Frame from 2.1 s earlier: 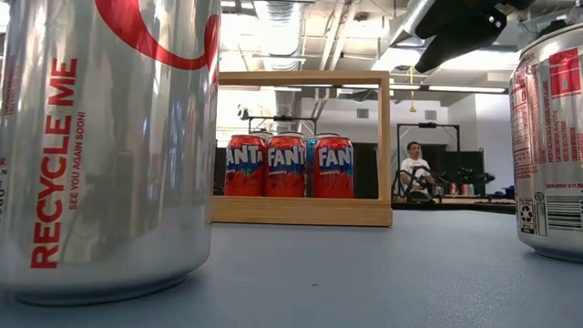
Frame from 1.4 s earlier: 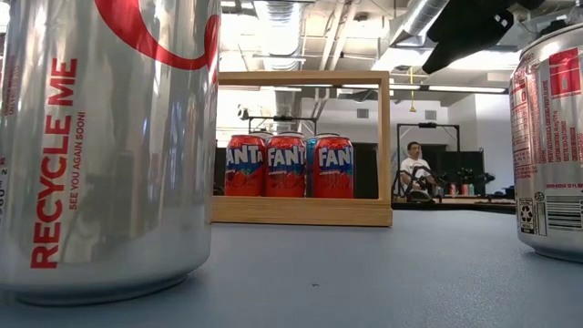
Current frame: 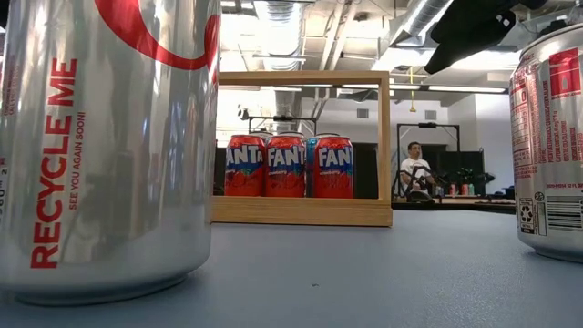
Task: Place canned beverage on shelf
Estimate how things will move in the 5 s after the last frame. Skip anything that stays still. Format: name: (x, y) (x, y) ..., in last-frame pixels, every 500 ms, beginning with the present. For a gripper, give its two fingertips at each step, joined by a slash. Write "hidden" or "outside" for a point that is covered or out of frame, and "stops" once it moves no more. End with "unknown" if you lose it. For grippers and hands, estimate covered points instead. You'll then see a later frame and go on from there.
robot's left gripper: (121, 87)/(57, 58) (113, 93)/(75, 77) (112, 106)/(76, 93) (98, 99)/(23, 67) (95, 101)/outside (85, 110)/outside (89, 87)/(8, 43) (75, 102)/outside (66, 104)/outside (97, 64)/(32, 30) outside
robot's right gripper: (439, 50)/(429, 76) (439, 51)/(429, 76) (441, 55)/(430, 78) (441, 55)/(431, 78) (441, 55)/(431, 79) (441, 55)/(431, 79) (442, 56)/(432, 80) (444, 60)/(433, 81) stops

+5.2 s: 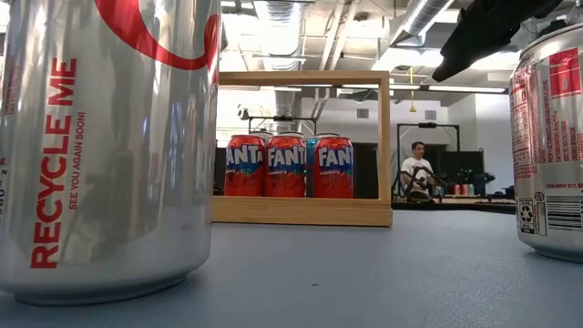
silver Diet Coke can: hidden hidden (228, 78) (234, 116) (237, 141) (235, 159) (232, 166) stops
robot's left gripper: outside (242, 9)/outside (243, 55)/(221, 45) (248, 93)/(222, 89) (257, 105)/(233, 102) (256, 120)/(231, 117) (254, 141)/(229, 139) (249, 142)/(224, 141) (249, 140)/(224, 138) (252, 137)/(224, 133) (267, 95)/(247, 88)
robot's right gripper: (449, 67)/(437, 85) (452, 72)/(439, 87) (451, 71)/(440, 88) (447, 72)/(438, 89) (447, 71)/(438, 89) (449, 70)/(440, 88) (449, 70)/(440, 88) (451, 72)/(441, 89) (451, 72)/(442, 89) (451, 71)/(442, 89) (462, 75)/(449, 94)

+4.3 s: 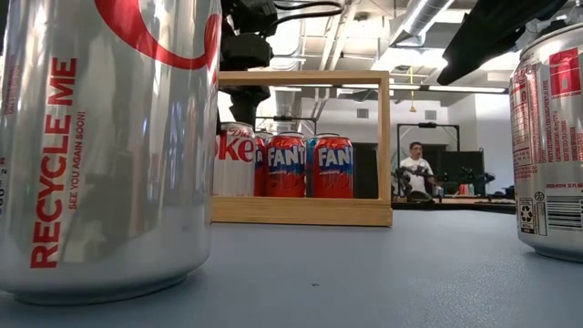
silver Diet Coke can: (576, 142) (576, 142) (576, 142) (576, 142) (576, 142) (575, 142) (553, 144) (513, 146) (513, 143) (509, 143) (471, 146)
robot's left gripper: (252, 138)/(224, 133) (265, 116)/(239, 111) (265, 31)/(244, 7) outside outside outside outside outside outside outside outside
robot's right gripper: (451, 72)/(441, 89) (451, 71)/(442, 90) (494, 12)/(457, 58) outside/(504, 12) outside outside/(532, 62) outside/(512, 105) (455, 71)/(451, 112) outside/(399, 27) outside/(543, 55) (528, 103)/(496, 128)

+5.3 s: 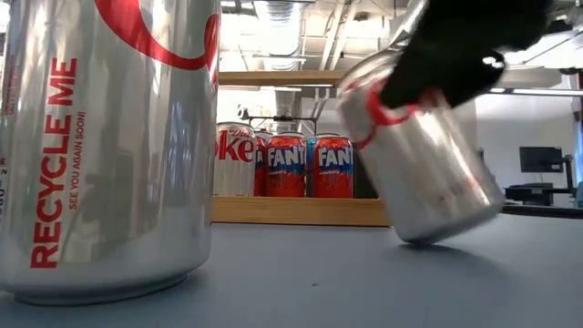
silver Diet Coke can: (419, 149) (311, 187) (272, 192) (272, 192) (275, 191) (277, 191) (277, 192) (297, 191) (329, 189) (331, 96) (328, 36)
wooden frame shelf: (278, 149) (278, 149) (279, 150) (285, 150) (291, 150) stops
robot's left gripper: outside outside (223, 73)/(145, 52) (262, 106)/(189, 92) (220, 100)/(139, 77) (177, 49)/(92, 1) (163, 39)/outside (162, 41)/outside (165, 41)/outside outside outside
robot's right gripper: (411, 119)/(417, 140) (377, 112)/(386, 134) (393, 106)/(395, 131) (406, 125)/(409, 144) (401, 113)/(405, 138) (326, 78)/(342, 111) (262, 102)/(295, 131) (267, 224)/(297, 207) (298, 221)/(315, 202) (329, 106)/(347, 101) outside/(354, 3)

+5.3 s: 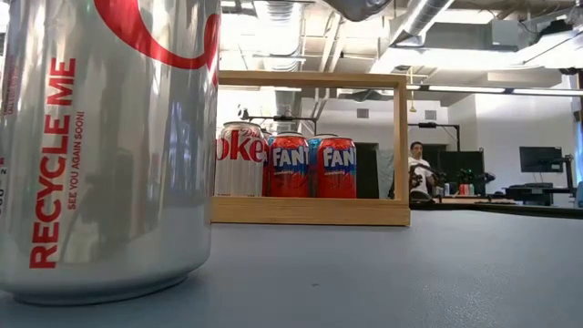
silver Diet Coke can: (326, 0) (312, 0) (312, 0) (308, 0) (302, 0) (297, 0) (288, 0) (284, 17) (287, 59) (289, 101) (295, 121)
robot's left gripper: outside outside outside outside outside outside outside outside outside (303, 71)/(293, 67) (300, 110)/(290, 112)
robot's right gripper: outside outside outside outside outside outside outside outside/(407, 33) (433, 67)/(433, 84) (433, 88)/(436, 102) (429, 108)/(433, 116)

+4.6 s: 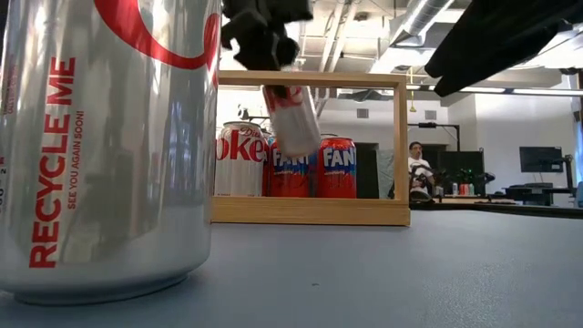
silver Diet Coke can: (290, 109) (296, 124) (302, 138) (300, 155) (301, 163) (297, 165) stops
robot's left gripper: (301, 88)/(291, 87) (301, 112)/(290, 113) (311, 123)/(304, 122) (309, 130)/(304, 123) (311, 147)/(314, 141) (298, 152)/(303, 145) (299, 152)/(304, 144) (300, 152)/(303, 143) (302, 150)/(302, 144) stops
robot's right gripper: (433, 88)/(436, 102) (427, 121)/(432, 125) (423, 124)/(430, 128) (428, 125)/(434, 129) (426, 125)/(433, 129) (426, 125)/(433, 129) (426, 125)/(434, 129) (428, 125)/(435, 129) (429, 125)/(435, 129) (429, 125)/(436, 130) (433, 128)/(438, 132)

